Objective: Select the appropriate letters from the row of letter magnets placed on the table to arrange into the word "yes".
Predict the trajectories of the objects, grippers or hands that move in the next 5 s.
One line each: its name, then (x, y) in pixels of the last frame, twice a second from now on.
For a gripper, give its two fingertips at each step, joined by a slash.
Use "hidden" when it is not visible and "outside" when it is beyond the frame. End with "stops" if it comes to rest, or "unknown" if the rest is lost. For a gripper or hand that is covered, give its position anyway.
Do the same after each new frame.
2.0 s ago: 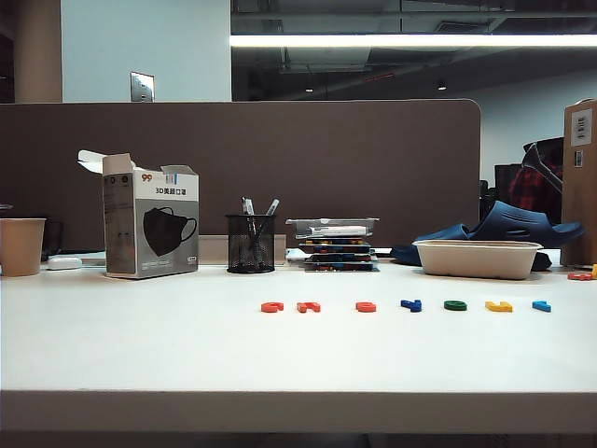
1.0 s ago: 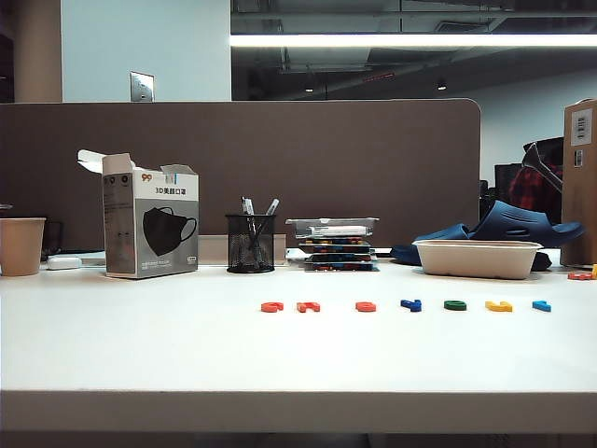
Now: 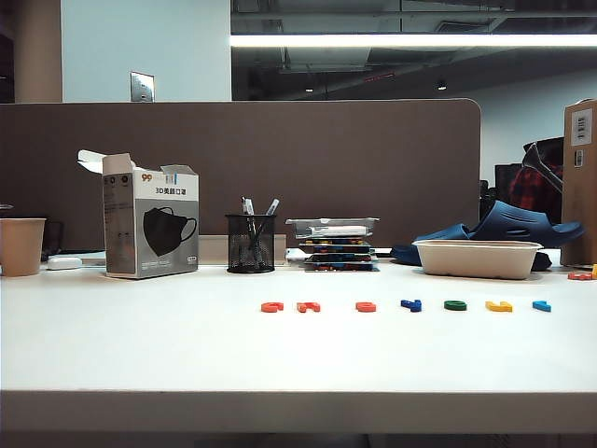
robot's right gripper: outside outside outside outside outside outside outside outside outside (463, 51)/(464, 53) (416, 167)/(434, 173)

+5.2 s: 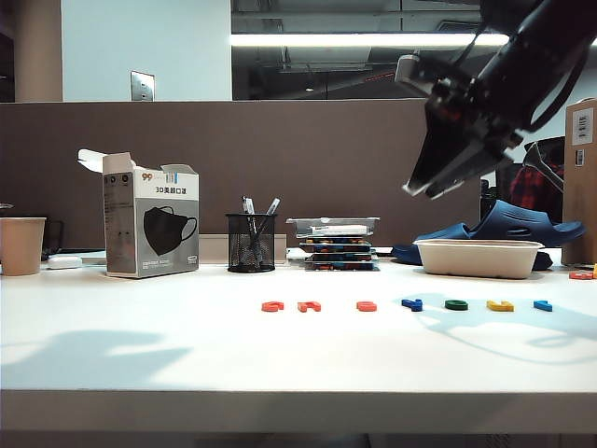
dark blue letter y magnet: (411, 305) (411, 305) (411, 305) (411, 305) (411, 305) (414, 305) (415, 305) (418, 306) (424, 306) stops
robot's right gripper: (409, 189)/(426, 193) (385, 235)/(401, 237) (376, 251)/(390, 254) (380, 253)/(394, 259) (390, 277)/(404, 282) (390, 298)/(405, 301) (395, 301)/(406, 302) (407, 302)/(413, 302) (400, 302)/(400, 302) (395, 301)/(401, 300) (402, 303)/(410, 301)

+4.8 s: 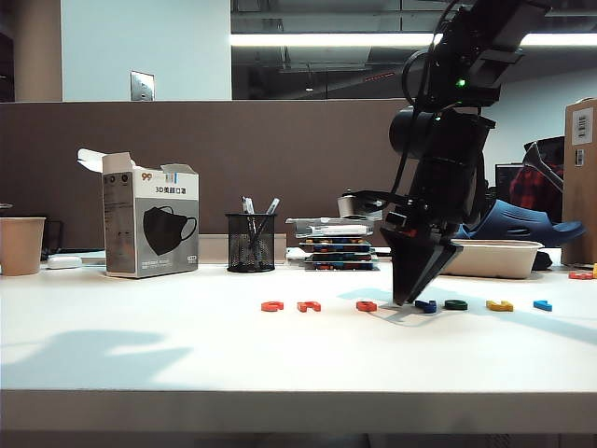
dark blue letter y magnet: (425, 306) (425, 306) (426, 306) (429, 306) (433, 306) (430, 297) (419, 274) (403, 243) (382, 217) (349, 225) (329, 277)
robot's right gripper: (396, 302)/(405, 300) (406, 304)/(414, 302) (411, 306)/(419, 304) (413, 306)/(419, 304) (415, 305)/(416, 305) (413, 301)/(414, 301) (401, 267)/(402, 267) (387, 238)/(389, 238) (369, 207)/(371, 207) (333, 222)/(335, 222) (305, 283)/(308, 283)

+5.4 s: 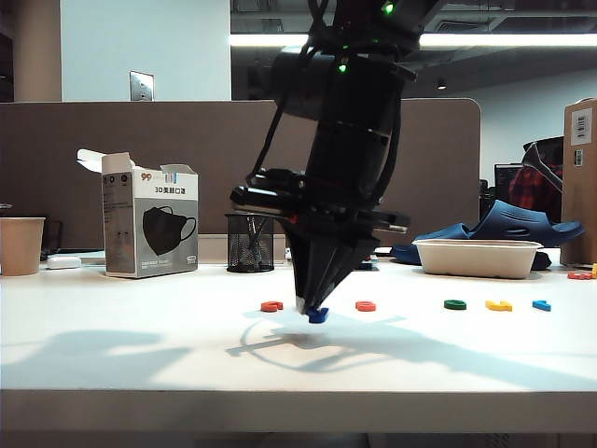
dark blue letter y magnet: (316, 315) (317, 329) stops
robot's right gripper: (301, 306)/(304, 306) (300, 316)/(303, 316) (296, 323)/(309, 322) (290, 317)/(309, 317) (304, 253)/(322, 254) (371, 243)/(412, 246) (419, 245)/(465, 246) (416, 246)/(462, 246) (421, 284)/(468, 285) (426, 290)/(471, 291) (429, 304)/(470, 304)

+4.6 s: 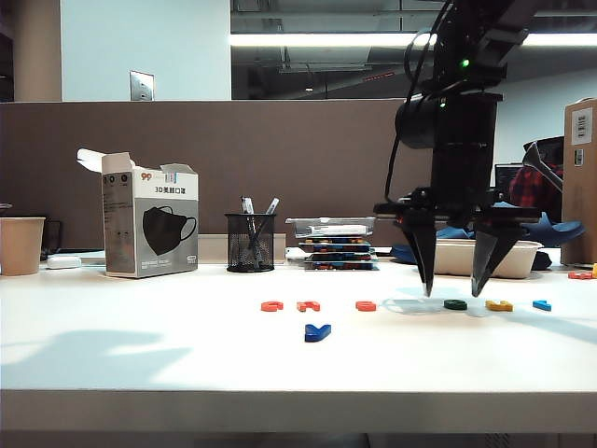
green letter e magnet: (455, 305) (455, 305) (455, 305) (455, 305) (455, 305) (452, 279) (447, 237) (433, 218) (398, 254) (385, 313) (374, 310)
robot's right gripper: (426, 293)/(471, 293) (429, 304)/(470, 304) (435, 305)/(468, 305) (440, 305)/(464, 305) (443, 305)/(461, 305) (440, 283)/(458, 283) (432, 239)/(451, 241) (425, 201)/(446, 203) (380, 258)/(403, 261) (370, 308)/(394, 311) (360, 305)/(383, 309)

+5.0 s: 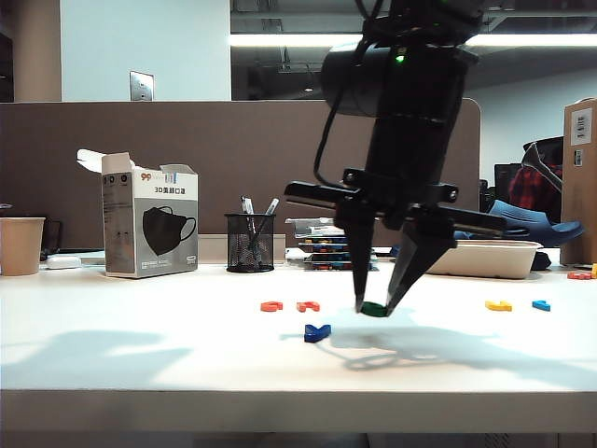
green letter e magnet: (374, 310) (368, 328) stops
robot's right gripper: (359, 305)/(382, 309) (353, 329)/(377, 332) (348, 328)/(380, 333) (343, 326)/(382, 333) (344, 326)/(384, 332) (355, 319)/(396, 325) (323, 243)/(360, 250) (331, 197)/(368, 205) (341, 239)/(397, 247) (334, 268)/(388, 275) (335, 294)/(389, 301)

